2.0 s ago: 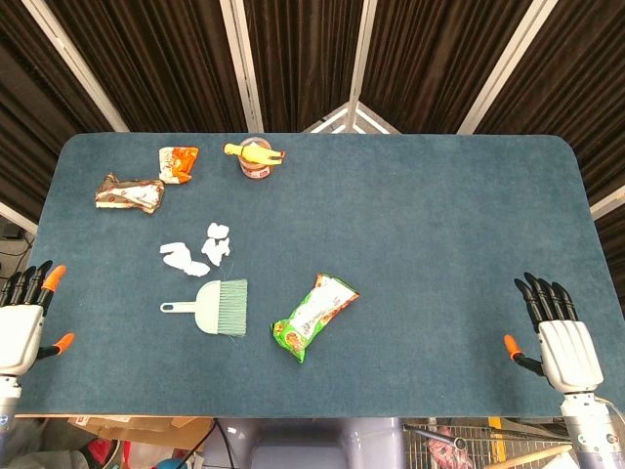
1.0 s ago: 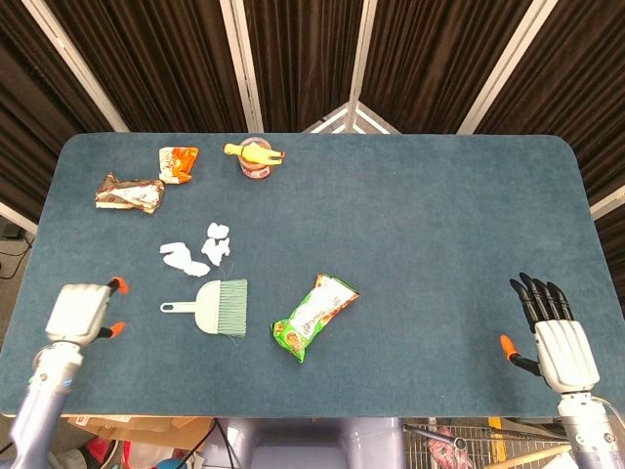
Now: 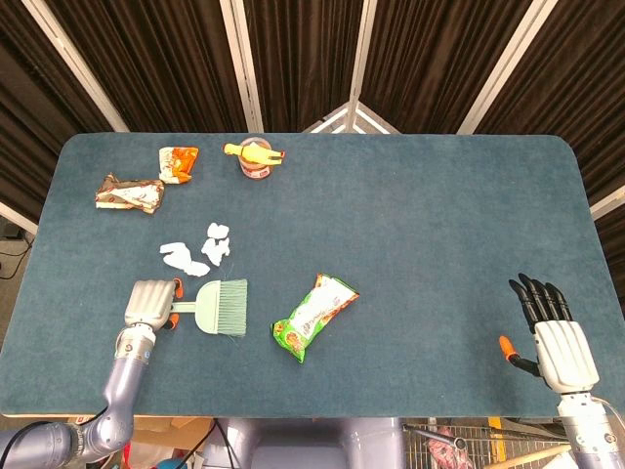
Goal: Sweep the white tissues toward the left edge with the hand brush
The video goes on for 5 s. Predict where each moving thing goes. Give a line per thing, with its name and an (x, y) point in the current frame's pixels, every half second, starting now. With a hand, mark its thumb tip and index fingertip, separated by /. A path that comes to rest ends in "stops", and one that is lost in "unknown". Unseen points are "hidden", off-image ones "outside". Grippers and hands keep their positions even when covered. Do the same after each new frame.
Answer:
pale green hand brush: (212, 308) (213, 308) (205, 288) (219, 250) (218, 245) (168, 244) (134, 232) (179, 220) (193, 227) (136, 234) (131, 217)
small white tissue ball: (218, 232) (218, 232) (218, 232) hidden hidden (218, 232) (218, 232) (218, 232) hidden (195, 238) (195, 238)
crumpled white tissue: (216, 250) (216, 250) (216, 250) hidden hidden (192, 251) (163, 256) (155, 262) (153, 263) (150, 266) (124, 278)
small white tissue wad: (197, 269) (197, 269) (197, 269) (197, 269) (197, 269) (191, 269) (169, 288) (171, 291) stops
left robot hand: (177, 315)/(180, 295) (181, 310)/(184, 298) (171, 285)/(175, 273) (187, 245)/(191, 232) (192, 237)/(196, 223) (137, 239)/(141, 224) (100, 228)/(103, 213) (146, 218)/(149, 205) (162, 225)/(165, 212) (101, 234)/(104, 221) (94, 221)/(94, 207)

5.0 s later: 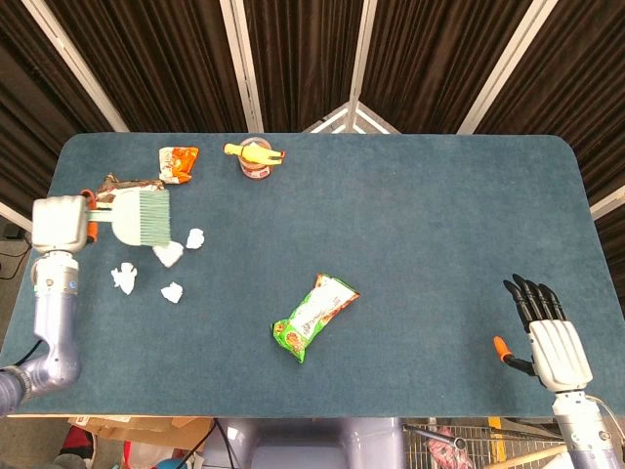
pale green hand brush: (131, 217) (194, 225) (174, 238) (127, 242) (139, 228) (197, 283) (179, 297) (139, 269) (116, 240) (151, 264) (204, 315)
small white tissue ball: (195, 238) hidden hidden (159, 241) hidden (148, 245) (148, 245) (148, 245) (148, 245) hidden (148, 245)
small white tissue wad: (172, 292) (172, 292) (172, 292) (172, 292) (172, 292) (172, 292) hidden hidden (136, 267) stops
left robot hand: (94, 221)/(94, 207) (164, 224)/(165, 212) (144, 237)/(146, 225) (92, 245)/(92, 231) (99, 229)/(101, 214) (161, 269)/(172, 254) (152, 278)/(161, 266) (108, 255)/(116, 239) (75, 233)/(81, 218) (110, 261)/(115, 246) (155, 320)/(162, 285)

